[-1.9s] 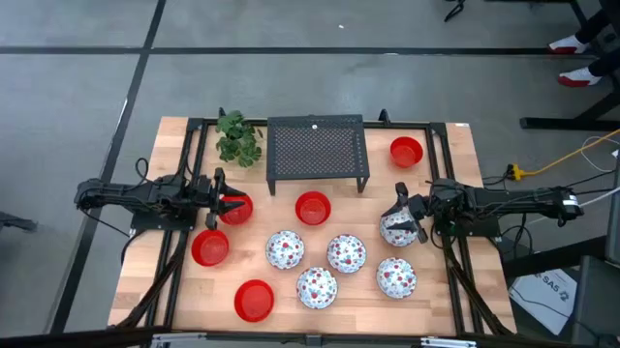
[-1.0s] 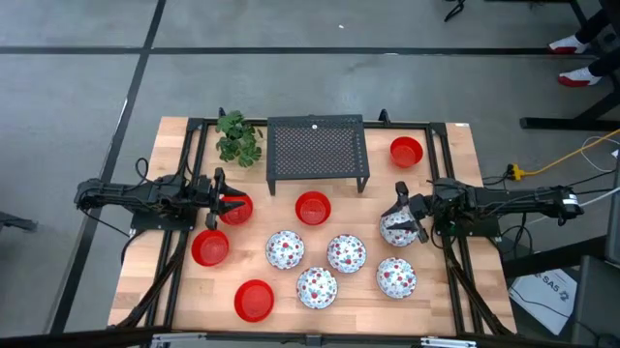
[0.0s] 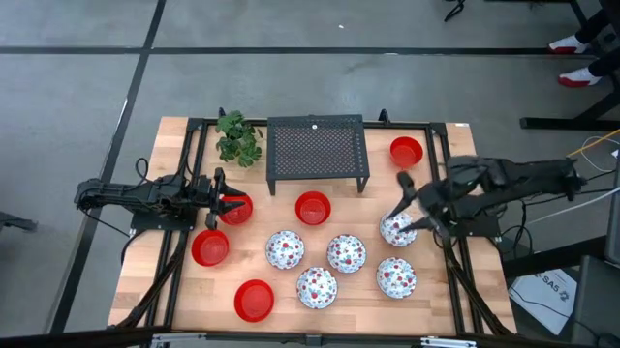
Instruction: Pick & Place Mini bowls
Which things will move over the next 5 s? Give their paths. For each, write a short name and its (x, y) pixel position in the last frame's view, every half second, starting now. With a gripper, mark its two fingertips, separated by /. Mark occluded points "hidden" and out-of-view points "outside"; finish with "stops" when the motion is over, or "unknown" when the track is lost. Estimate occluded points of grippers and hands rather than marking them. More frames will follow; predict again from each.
robot's right gripper: (393, 234)/(384, 221) (391, 283)/(379, 271) (393, 323)/(378, 312) (393, 336)/(380, 324) (391, 327)/(380, 314) (395, 314)/(386, 301) (398, 301)/(390, 288) (379, 296)/(372, 283) (364, 289)/(358, 278) (353, 280)/(347, 269) (351, 272)/(348, 267)

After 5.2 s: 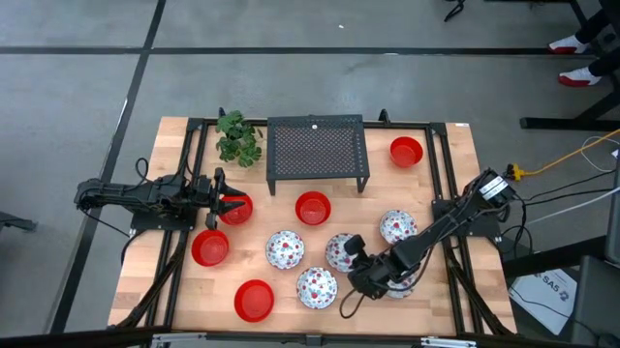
white floral bowl: (344, 252) (330, 247) (322, 249) (310, 222) (305, 193) (325, 158) (340, 130) hidden hidden hidden hidden
robot's right gripper: (349, 269)/(348, 268) (333, 267)/(333, 266) (323, 272)/(323, 271) (305, 263)/(305, 261) (298, 214)/(298, 213) (314, 156)/(314, 155) (334, 143)/(334, 142) (339, 153)/(340, 152) (338, 154)/(338, 153) (337, 156)/(338, 152) (332, 158)/(333, 155)

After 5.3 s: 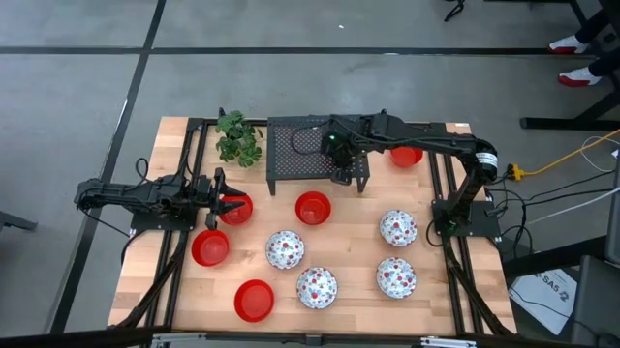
robot's right gripper: (331, 160)/(332, 156) (337, 150)/(338, 147) (335, 150)/(336, 146) (314, 182)/(313, 178) (307, 211)/(304, 207) (308, 219)/(306, 215) (308, 221)/(306, 217) (317, 242)/(314, 238) (317, 242)/(313, 237) (316, 252)/(306, 237) (313, 243)/(305, 227)

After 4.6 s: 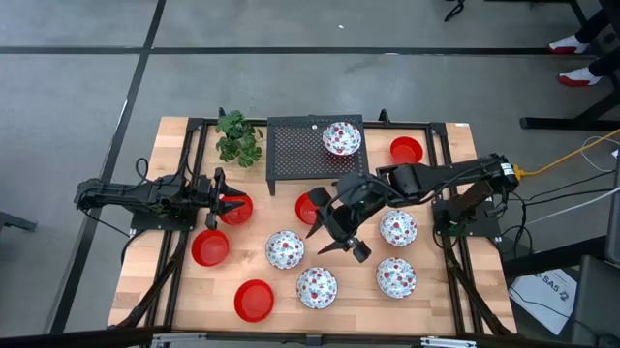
robot's right gripper: (317, 252)/(306, 237) (313, 240)/(306, 224) (317, 243)/(311, 228) (328, 256)/(319, 243) (331, 263)/(321, 250) (333, 267)/(323, 254) (331, 269)/(321, 257) (325, 266)/(317, 254) (312, 235)/(309, 222) (315, 232)/(313, 220) (316, 228)/(315, 224)

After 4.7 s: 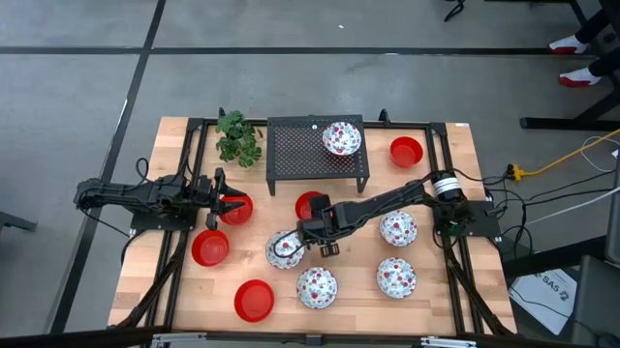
red bowl: (313, 208) (312, 211) (311, 214) (299, 207) (286, 200) (282, 178) (291, 144) (299, 133) (298, 135) stops
robot's right gripper: (317, 231)/(315, 219) (316, 230)/(316, 230) (315, 231)/(315, 231) (311, 230)/(311, 230) (294, 232)/(294, 232) (286, 193)/(286, 192) (293, 156)/(293, 155) (298, 152)/(297, 152) (297, 153)/(296, 151) (297, 155)/(297, 150) (294, 155)/(294, 143)

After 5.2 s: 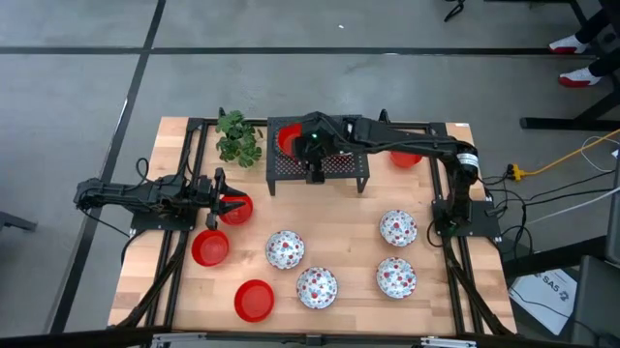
robot's right gripper: (294, 161)/(294, 149) (298, 190)/(296, 178) (302, 223)/(299, 211) (302, 240)/(300, 228) (322, 275)/(324, 262) (359, 285)/(365, 274) (369, 296)/(376, 285) (375, 292)/(383, 282) (377, 295)/(384, 286) (379, 295)/(386, 286) (381, 292)/(382, 290)

